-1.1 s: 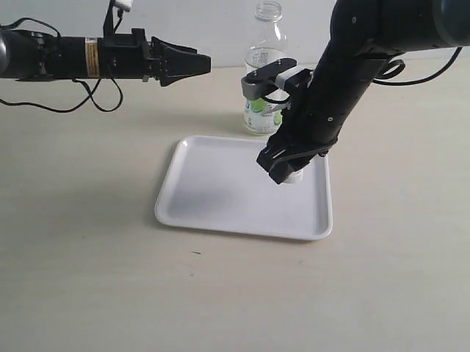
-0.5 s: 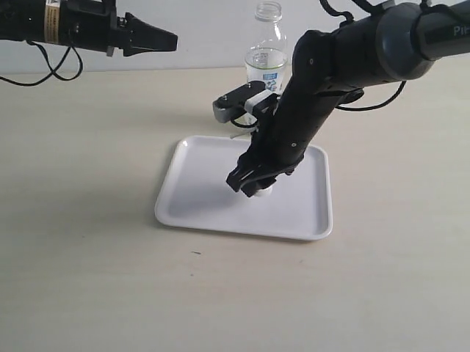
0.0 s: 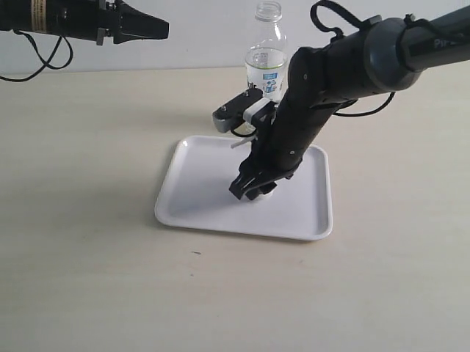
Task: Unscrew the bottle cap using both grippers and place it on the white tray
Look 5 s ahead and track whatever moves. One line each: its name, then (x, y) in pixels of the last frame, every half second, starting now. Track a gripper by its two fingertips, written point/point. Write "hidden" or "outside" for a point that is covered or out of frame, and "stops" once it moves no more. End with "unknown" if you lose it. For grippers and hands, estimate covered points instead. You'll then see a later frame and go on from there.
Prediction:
robot's left gripper: (173, 33)/(173, 33) (171, 31)/(171, 31) (143, 6)/(143, 6) (68, 15)/(68, 15) (25, 122)/(25, 122) outside (31, 234)/(32, 235) (40, 255)/(41, 255) stops
robot's right gripper: (245, 198)/(263, 182) (236, 209)/(271, 177) (248, 178)/(277, 155) (312, 163)/(312, 163) (369, 189)/(369, 189) (424, 210)/(425, 209) (431, 206)/(431, 205) (431, 206)/(431, 205) outside outside outside

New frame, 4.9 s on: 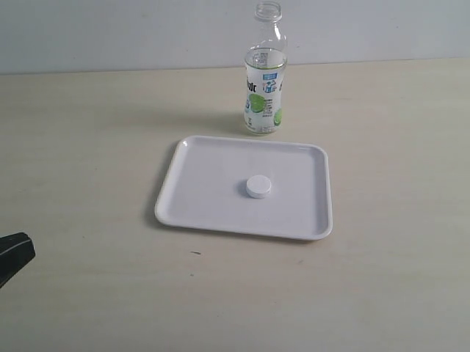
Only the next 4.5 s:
robot's left gripper: (41, 256)/(42, 257) (41, 257)/(42, 257) (33, 260)/(34, 261) (17, 274)/(18, 275) (6, 261)/(6, 261) outside outside outside stops

